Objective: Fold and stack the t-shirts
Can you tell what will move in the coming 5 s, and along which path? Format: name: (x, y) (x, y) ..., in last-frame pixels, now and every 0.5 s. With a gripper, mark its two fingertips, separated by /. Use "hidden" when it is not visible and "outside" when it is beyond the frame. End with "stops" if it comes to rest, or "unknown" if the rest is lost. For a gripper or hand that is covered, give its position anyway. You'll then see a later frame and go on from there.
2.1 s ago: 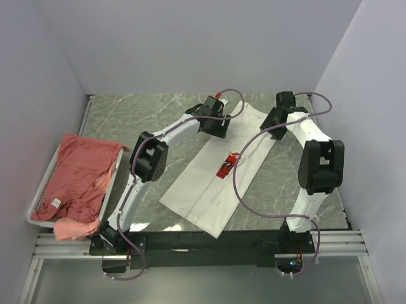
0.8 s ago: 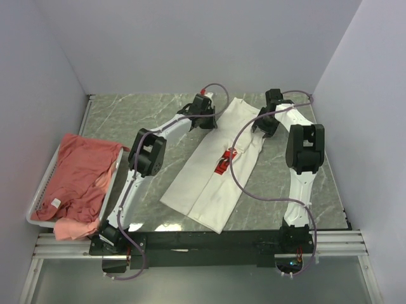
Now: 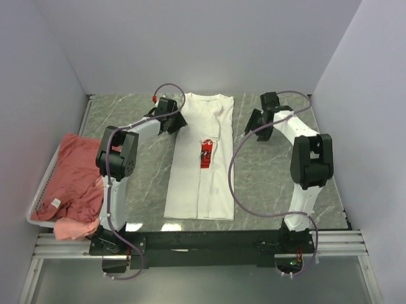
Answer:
robot's left gripper: (179, 129)/(186, 124) (160, 157)/(172, 150) (178, 190)/(184, 188) (192, 208)/(198, 208) (193, 213)/(196, 213) (195, 215)/(195, 215) (198, 214)/(198, 214) (198, 214)/(198, 214) (191, 217)/(199, 217) (192, 217)/(198, 217) (195, 218)/(195, 218)
robot's right gripper: (245, 135)/(256, 140) (229, 169)/(238, 173) (219, 201)/(226, 202) (202, 208)/(210, 208) (207, 214)/(212, 214) (209, 214)/(211, 214) (206, 214)/(206, 214) (200, 216)/(204, 216) (211, 201)/(218, 203) (220, 206)/(226, 208) (218, 207)/(225, 209)

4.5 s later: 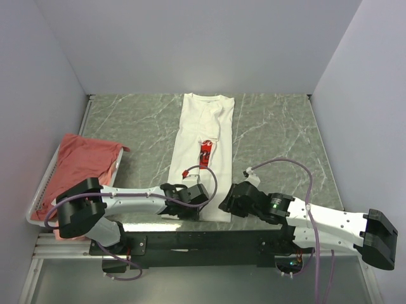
white t-shirt with red print: (202, 159) (202, 159) (202, 159) (202, 159) (202, 159) (202, 159) (204, 162) (204, 158) (204, 150) (204, 143) (204, 140)
robot's left gripper: (192, 217)/(197, 217) (195, 218)/(195, 218) (191, 211)/(198, 211) (164, 214)/(173, 210) (160, 216)/(169, 212) (167, 215)/(170, 214) (172, 218)/(172, 218) (182, 214)/(182, 214) (190, 169)/(190, 169) (185, 145)/(185, 145) (183, 145)/(183, 145)
robot's right gripper: (220, 206)/(226, 208) (218, 207)/(225, 209) (224, 212)/(231, 214) (227, 216)/(234, 219) (227, 216)/(233, 219) (228, 218)/(230, 219) (234, 218)/(234, 218) (231, 213)/(231, 213) (216, 165)/(216, 165) (224, 148)/(224, 148) (229, 145)/(229, 145)

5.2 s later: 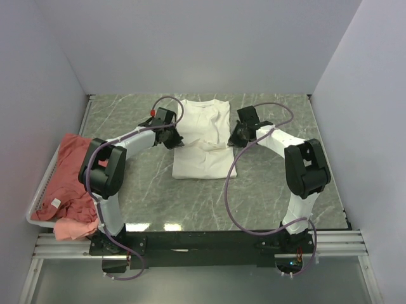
robot's left gripper: (183, 144)/(183, 144) (181, 142)/(181, 142) (170, 136)/(176, 132) (189, 137)/(189, 137) (185, 138)/(185, 138) (181, 136)/(184, 135) (185, 131)/(185, 131) (183, 141)/(183, 141) (181, 141)/(181, 141) (178, 135)/(179, 134) (189, 150)/(189, 150)
robot's right gripper: (229, 144)/(229, 144) (230, 142)/(230, 142) (231, 136)/(237, 140) (209, 133)/(214, 135) (216, 138)/(220, 140) (219, 134)/(226, 136) (222, 132)/(224, 133) (222, 141)/(224, 142) (226, 140)/(228, 141) (231, 133)/(233, 135) (218, 151)/(220, 152)

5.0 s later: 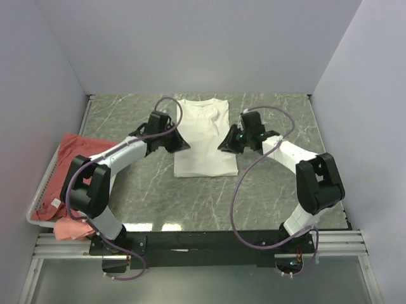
white t-shirt with red print: (204, 139) (204, 139) (205, 140) (205, 140) (206, 140) (206, 140) (206, 143) (208, 158) (210, 162) (209, 146) (208, 136)
robot's left gripper: (189, 147)/(189, 147) (184, 176)/(184, 176) (176, 175)/(176, 175) (170, 179)/(178, 172) (173, 182)/(180, 176) (179, 177)/(181, 175) (181, 177)/(181, 177) (181, 195)/(181, 195) (181, 194)/(181, 194) (182, 142)/(182, 142) (180, 122)/(180, 122)
robot's right gripper: (219, 148)/(221, 149) (224, 173)/(225, 174) (234, 175)/(236, 176) (242, 174)/(247, 179) (238, 170)/(243, 174) (237, 170)/(239, 172) (238, 173)/(238, 173) (245, 189)/(245, 189) (249, 189)/(249, 189) (242, 139)/(242, 139) (230, 111)/(230, 111)

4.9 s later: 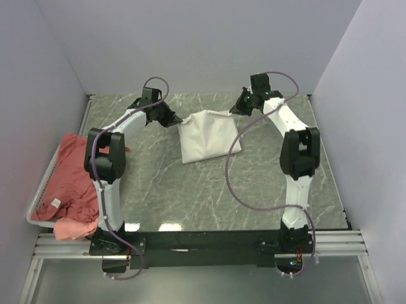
white t-shirt with red print: (209, 136) (207, 136) (207, 136) (206, 136) (205, 142) (203, 152) (203, 154) stops
robot's left gripper: (182, 121)/(182, 121) (174, 122)/(179, 115) (180, 116)/(180, 116) (184, 128)/(184, 128) (182, 131)/(182, 131) (174, 137)/(178, 132) (201, 151)/(201, 151) (205, 163)/(205, 163) (206, 162)/(206, 162) (211, 156)/(212, 156) (213, 169)/(213, 169)
robot's right gripper: (231, 112)/(231, 112) (231, 108)/(237, 112) (215, 117)/(220, 120) (221, 131)/(226, 135) (224, 146)/(228, 149) (223, 160)/(228, 163) (217, 136)/(221, 139) (223, 137)/(226, 140) (229, 131)/(235, 135) (231, 151)/(238, 155) (228, 151)/(236, 155)

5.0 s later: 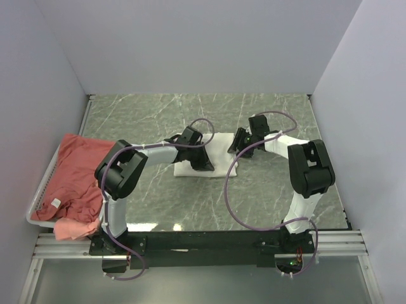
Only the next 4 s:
white t-shirt with red print: (205, 155) (205, 155) (218, 145) (249, 123) (270, 113) (281, 111) (285, 110) stops
robot's left gripper: (213, 169)/(213, 169) (212, 163)/(212, 163) (192, 145)/(192, 145) (176, 147)/(177, 146) (172, 145)/(173, 145) (171, 145)/(172, 145) (171, 145)/(172, 145) (172, 144)/(173, 144) (168, 145)/(169, 145)
robot's right gripper: (228, 151)/(236, 155) (227, 153)/(227, 153) (237, 145)/(237, 145) (268, 112)/(268, 112) (290, 108)/(290, 108) (300, 102)/(300, 102) (305, 101)/(305, 101) (297, 100)/(312, 100) (272, 96)/(290, 100)

